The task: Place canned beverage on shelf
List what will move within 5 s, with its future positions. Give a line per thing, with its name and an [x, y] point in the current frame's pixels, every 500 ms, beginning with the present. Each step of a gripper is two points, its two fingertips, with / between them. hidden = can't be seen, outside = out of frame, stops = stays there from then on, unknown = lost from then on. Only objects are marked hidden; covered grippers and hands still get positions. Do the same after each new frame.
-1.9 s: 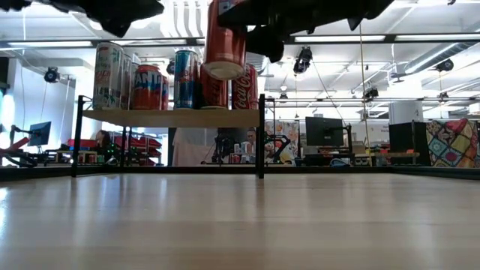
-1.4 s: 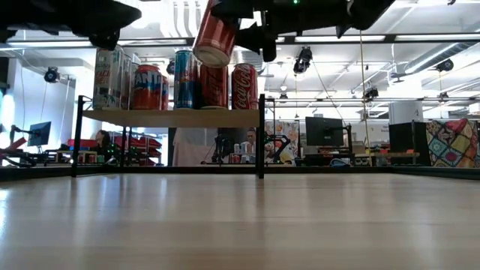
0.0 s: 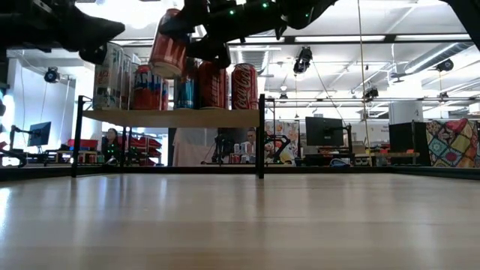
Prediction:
red strawberry Fanta can: [170, 43] [168, 41] [161, 33] [151, 40] [134, 54] [121, 57] [117, 58] [117, 61] [119, 62] [128, 56] [137, 47]
robot's left gripper: [123, 29]/[123, 29] [119, 41]/[119, 41] [122, 57]/[121, 57] [129, 65]/[115, 50] [135, 79]/[118, 61] [136, 80]/[120, 63] [135, 80]/[121, 65] [135, 82]/[121, 68] [136, 83]/[120, 66] [135, 78]/[119, 59] [135, 80]/[120, 62]
robot's right gripper: [165, 29]/[179, 47] [165, 28]/[179, 47] [158, 17]/[171, 39] [148, 23]/[161, 41] [131, 43]/[146, 58] [110, 42]/[127, 56] [109, 47]/[128, 62] [108, 46]/[128, 64] [112, 49]/[127, 64] [121, 38]/[135, 53] [135, 30]/[147, 45]

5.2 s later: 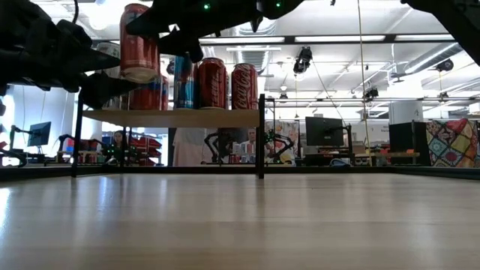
red strawberry Fanta can: [139, 43] [147, 43] [150, 48] [144, 55] [144, 51] [132, 34] [134, 23] [136, 17] [137, 19] [137, 21] [138, 24]
robot's left gripper: [135, 84]/[119, 65] [122, 68]/[105, 41] [111, 12]/outside outside outside outside [121, 23]/[104, 4] [134, 41]/[119, 21] [142, 49]/[129, 29] stops
robot's right gripper: [137, 29]/[149, 45] [143, 28]/[155, 43] [146, 34]/[159, 48] [137, 35]/[151, 51] [138, 37]/[154, 51] [125, 18]/[140, 35] [132, 1]/[145, 18] outside/[144, 14] [129, 3]/[143, 22] [129, 3]/[142, 21] [127, 6]/[145, 29]

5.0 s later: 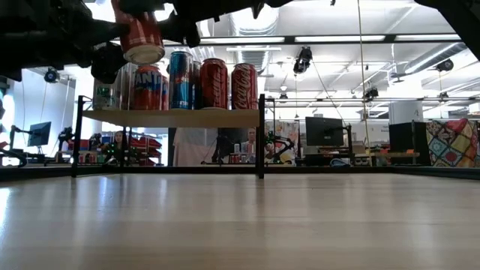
red strawberry Fanta can: [138, 24] [141, 53] [143, 64] [144, 64] [144, 64] [148, 67] [156, 54] [156, 38] [151, 36] [144, 36] [138, 40]
robot's left gripper: [142, 48]/[130, 32] [141, 83]/[131, 71] [142, 85]/[132, 72] [142, 83]/[132, 70] [143, 83]/[132, 68] [144, 80]/[131, 62] [143, 84]/[131, 66] [139, 100]/[127, 82] [136, 100]/[120, 75] [116, 120]/[92, 91] [112, 124]/[86, 93]
robot's right gripper: [127, 6]/[145, 29] [136, 25]/[153, 46] [142, 27]/[157, 47] [140, 29]/[153, 45] [141, 29]/[153, 44] [144, 28]/[154, 43] [153, 21]/[163, 37] [155, 4]/[165, 20] outside/[163, 2] outside/[157, 4] [140, 8]/[152, 19]

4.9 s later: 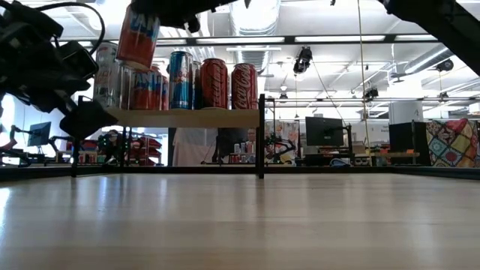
red strawberry Fanta can: [139, 37] [137, 54] [138, 64] [144, 41] [160, 29] [189, 52] [175, 108] [173, 137] [174, 141] stops
robot's left gripper: [113, 122]/[88, 92] [111, 125]/[85, 96] [112, 126]/[87, 98] [115, 121]/[90, 93] [129, 49]/[100, 11] [134, 29]/outside [135, 28]/outside [155, 40]/[132, 12] [174, 59]/[156, 36] [179, 77]/[164, 60] [182, 98]/[175, 85]
robot's right gripper: [141, 5]/[152, 17] [137, 26]/[149, 35] [136, 38]/[149, 45] [132, 29]/[146, 38] outside/[166, 2] [181, 8]/[179, 29] [159, 73]/[167, 84] [167, 104]/[183, 108] [164, 102]/[182, 110] [171, 74]/[188, 88] [195, 40]/[207, 59]

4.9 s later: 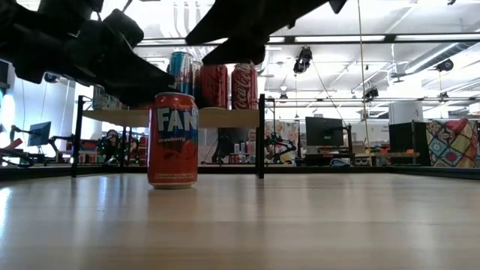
red strawberry Fanta can: [173, 141] [173, 141] [173, 141] [173, 141] [173, 141] [175, 131] [158, 73] [136, 65] [137, 70] [139, 72] [140, 73]
robot's left gripper: [182, 95]/[172, 82] [183, 94]/[174, 81] [183, 97]/[173, 81] [183, 119]/[175, 104] [190, 119]/[185, 108] [190, 115]/[186, 103] [174, 57]/[166, 31] [146, 50]/[147, 35] [144, 55]/[151, 48] [144, 58]/[154, 50] [143, 60]/[155, 52]
robot's right gripper: [192, 42]/[204, 61] [200, 48]/[210, 65] [200, 48]/[210, 65] [200, 48]/[210, 65] [201, 50]/[211, 67] [203, 58]/[215, 72] [206, 61]/[216, 74] [204, 64]/[215, 75] stops

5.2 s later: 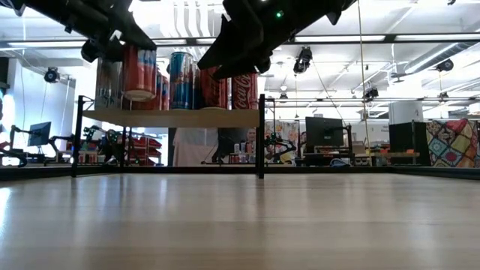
red strawberry Fanta can: [140, 70] [137, 70] [127, 64] [128, 66] [129, 69] [131, 72] [133, 75] [134, 77] stops
robot's left gripper: [143, 58]/[154, 48] [138, 59]/[150, 47] [128, 54]/[144, 41] [126, 54]/[145, 46] [126, 57]/[147, 51] [128, 61]/[150, 57] [129, 64]/[151, 61] [129, 64]/[152, 61] [130, 67]/[154, 64] stops

